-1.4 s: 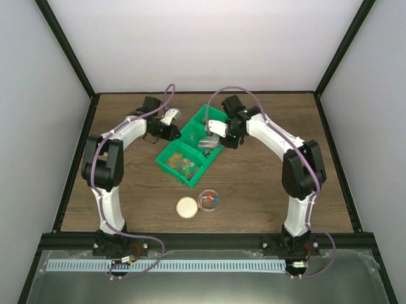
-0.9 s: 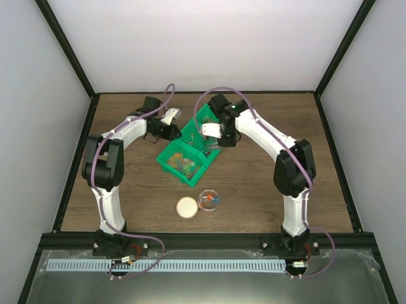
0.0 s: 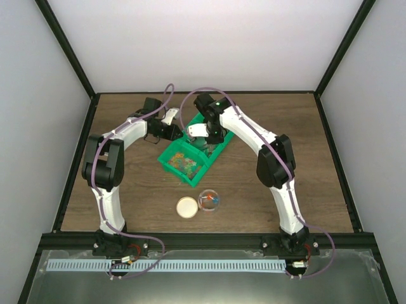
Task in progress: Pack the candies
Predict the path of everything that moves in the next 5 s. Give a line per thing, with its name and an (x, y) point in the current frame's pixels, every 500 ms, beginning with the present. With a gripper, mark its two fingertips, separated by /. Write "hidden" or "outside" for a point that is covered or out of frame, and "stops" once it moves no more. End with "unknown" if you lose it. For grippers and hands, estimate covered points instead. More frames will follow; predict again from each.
metal scoop: (204, 143) (203, 144) (203, 145) (202, 146) (203, 145) (203, 145) (203, 144) (205, 141) (207, 138) (207, 131) (209, 135)
robot's left gripper: (180, 135)/(182, 135) (180, 135)/(182, 135) (180, 135)/(182, 135) (181, 135)/(182, 136) (180, 135)/(182, 135) (180, 135)/(182, 135) (180, 134)/(181, 135) (180, 134)/(181, 134) (175, 133)/(180, 134) (164, 125)/(179, 128) (157, 124)/(172, 126)
robot's right gripper: (211, 141)/(211, 140) (208, 145)/(208, 144) (207, 150)/(208, 150) (209, 151)/(209, 150) (209, 150)/(210, 150) (210, 150)/(210, 149) (211, 149)/(212, 148) (213, 145)/(214, 145) (216, 145)/(216, 144) (216, 138)/(217, 137) (219, 141)/(220, 140)

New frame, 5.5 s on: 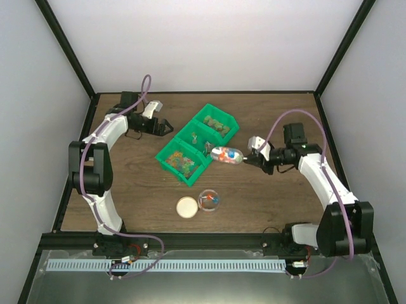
metal scoop: (232, 156) (234, 181) (232, 188) (229, 191) (226, 189) (226, 189) (217, 168) (202, 161) (196, 165) stops
robot's left gripper: (157, 126)/(172, 129) (157, 128)/(172, 131) (157, 127)/(172, 130) (157, 126)/(172, 129) (157, 126)/(172, 129) (155, 127)/(171, 129) (153, 126)/(170, 128) (151, 131)/(168, 134) (154, 141)/(167, 144) (159, 152)/(168, 153) (165, 156)/(173, 157)
robot's right gripper: (245, 160)/(245, 159) (248, 182)/(248, 181) (243, 190)/(243, 189) (243, 189)/(243, 187) (240, 186)/(240, 185) (241, 187)/(241, 185) (239, 181)/(239, 180) (210, 155)/(210, 154) (205, 165)/(206, 164) (203, 163)/(204, 162) (207, 162)/(207, 161)

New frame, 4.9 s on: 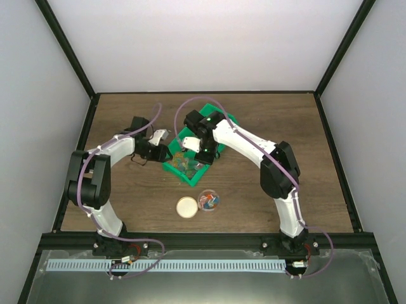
green three-compartment bin: (200, 144) (209, 143) (211, 143) (212, 143) (212, 143) (212, 142) (211, 141) stops
metal scoop: (195, 165) (210, 163) (210, 165) (207, 165) (208, 164) (206, 161) (205, 160) (209, 164) stops
robot's left gripper: (165, 157)/(172, 158) (175, 155)/(181, 155) (179, 157)/(184, 157) (180, 156)/(182, 156) stops
robot's right gripper: (205, 163)/(206, 161) (222, 161)/(222, 159) (221, 162)/(221, 160) (217, 162)/(218, 161) (218, 162)/(218, 160) (218, 158)/(218, 157) (216, 159)/(217, 157) (224, 161)/(224, 159) (219, 163)/(220, 162) (216, 165)/(216, 164) (216, 164)/(216, 163)

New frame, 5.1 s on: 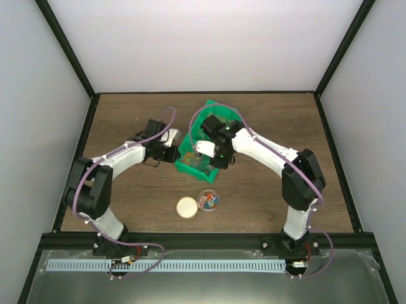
metal scoop: (206, 165) (208, 164) (202, 161) (196, 158) (198, 159) (199, 157) (201, 153) (219, 149) (225, 167) (230, 181) (231, 189)
robot's left gripper: (178, 156)/(180, 156) (179, 155)/(181, 156) (180, 155)/(181, 155) (177, 153)/(179, 153) (177, 152)/(178, 152) (177, 151)/(179, 151) (174, 149)/(182, 150) (168, 138)/(185, 142) (164, 128)/(180, 136) (166, 123)/(182, 133) (166, 127)/(181, 137)
robot's right gripper: (216, 164)/(217, 162) (219, 164)/(219, 162) (209, 163)/(210, 162) (204, 163)/(204, 162) (206, 161)/(207, 160) (210, 163)/(210, 162) (213, 158)/(213, 157) (231, 153)/(231, 152) (239, 170)/(239, 168) (245, 180)/(244, 179) (246, 187)/(245, 185)

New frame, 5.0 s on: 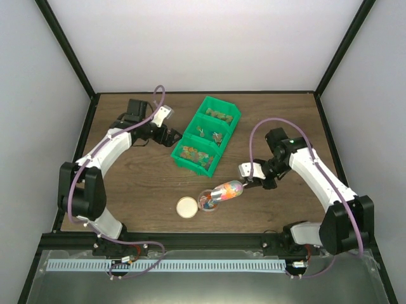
metal scoop: (231, 189) (226, 190) (226, 192) (226, 189) (221, 173) (207, 142) (209, 152) (207, 155) (204, 154) (198, 153) (199, 155)
robot's left gripper: (166, 127)/(181, 137) (166, 127)/(182, 135) (167, 127)/(183, 135) (167, 126)/(183, 133) (167, 128)/(182, 135) (166, 135)/(180, 140) (170, 143)/(182, 146) (176, 146)/(185, 148) (181, 148)/(184, 149) stops
robot's right gripper: (246, 187)/(245, 185) (240, 187)/(240, 185) (240, 189)/(240, 188) (241, 187)/(240, 185) (234, 172)/(234, 171) (217, 145)/(217, 143) (219, 154)/(220, 153) (217, 155)/(217, 154) (214, 155)/(214, 154) (206, 158)/(206, 157) (208, 159)/(209, 158)

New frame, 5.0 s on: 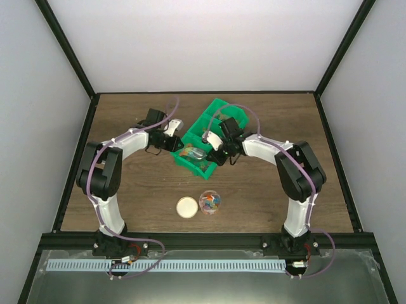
metal scoop: (199, 155) (201, 155) (207, 155) (216, 157) (223, 171) (231, 186) (232, 190) (230, 189) (229, 188) (227, 181) (215, 163)
robot's left gripper: (181, 146)/(183, 147) (182, 146)/(184, 146) (179, 146)/(183, 147) (168, 137)/(183, 141) (165, 135)/(180, 140) stops
robot's right gripper: (208, 158)/(208, 158) (212, 160)/(212, 159) (218, 162)/(218, 161) (229, 154)/(230, 153) (237, 173)/(237, 171) (248, 185)/(247, 183) (246, 188)/(246, 186) (242, 185)/(241, 183) (242, 183)/(242, 181) (243, 181)/(242, 179) (225, 151)/(225, 150)

